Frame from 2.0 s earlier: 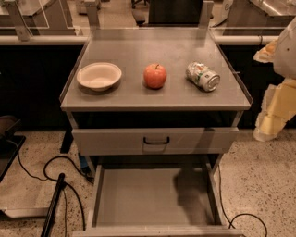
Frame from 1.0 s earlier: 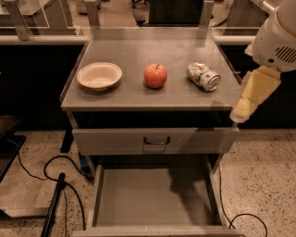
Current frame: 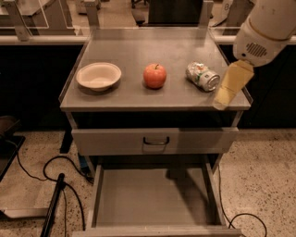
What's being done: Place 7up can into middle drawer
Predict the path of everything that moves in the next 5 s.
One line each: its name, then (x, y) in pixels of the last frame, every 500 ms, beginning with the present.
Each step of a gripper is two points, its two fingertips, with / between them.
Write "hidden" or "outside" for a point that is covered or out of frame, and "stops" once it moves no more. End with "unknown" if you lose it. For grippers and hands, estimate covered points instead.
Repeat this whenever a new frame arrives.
robot gripper with yellow fingers: (219, 106)/(228, 83) (211, 95)/(223, 73) (209, 91)/(222, 69) (201, 89)/(215, 68) (185, 83)/(201, 64) (188, 83)/(204, 64) (193, 82)/(212, 65) (194, 84)/(214, 67) (190, 88)/(210, 69) (187, 92)/(207, 72) (188, 93)/(206, 75)

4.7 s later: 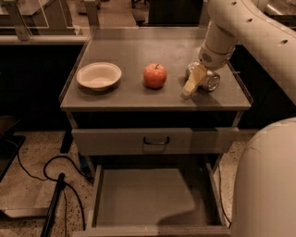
silver and green 7up can: (203, 76) (202, 77) (201, 77) (200, 77) (200, 77) (207, 74) (216, 77) (220, 85) (223, 95) (228, 113) (225, 146)
robot gripper with yellow fingers: (185, 94)/(207, 74) (189, 92)/(206, 75) (193, 89)/(205, 77) (196, 87)/(204, 78) (196, 87)/(204, 78) (204, 85)/(212, 75) (213, 89)/(221, 78) (217, 98)/(225, 86) (221, 110)/(228, 97) (226, 128)/(233, 114) (225, 162)/(231, 147)

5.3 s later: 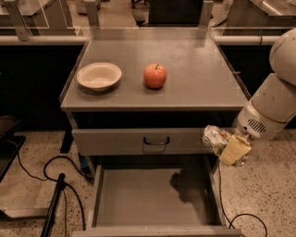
silver and green 7up can: (225, 146) (211, 158) (202, 166) (195, 173) (190, 184) (185, 187) (181, 191) (175, 191) (173, 193) (168, 196) (166, 196)
robot gripper with yellow fingers: (225, 162)/(231, 147) (209, 172)/(217, 158) (199, 179)/(207, 166) (191, 186)/(201, 173) (185, 195)/(195, 184) (181, 198)/(191, 187) (177, 201)/(186, 190) (170, 200)/(180, 190) (166, 203)/(178, 193) (161, 204)/(173, 195) (158, 204)/(171, 195)

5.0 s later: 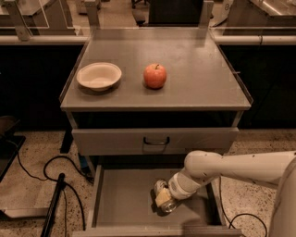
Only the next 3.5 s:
silver and green 7up can: (166, 196) (163, 197) (159, 199) (158, 201) (157, 202) (157, 202) (157, 202) (160, 212)
robot gripper with yellow fingers: (158, 204)/(171, 195) (155, 205)/(168, 196) (153, 207)/(165, 198) (151, 209)/(163, 199) (151, 210)/(163, 200) (150, 210)/(163, 200) (149, 210)/(164, 200) (141, 210)/(169, 193)

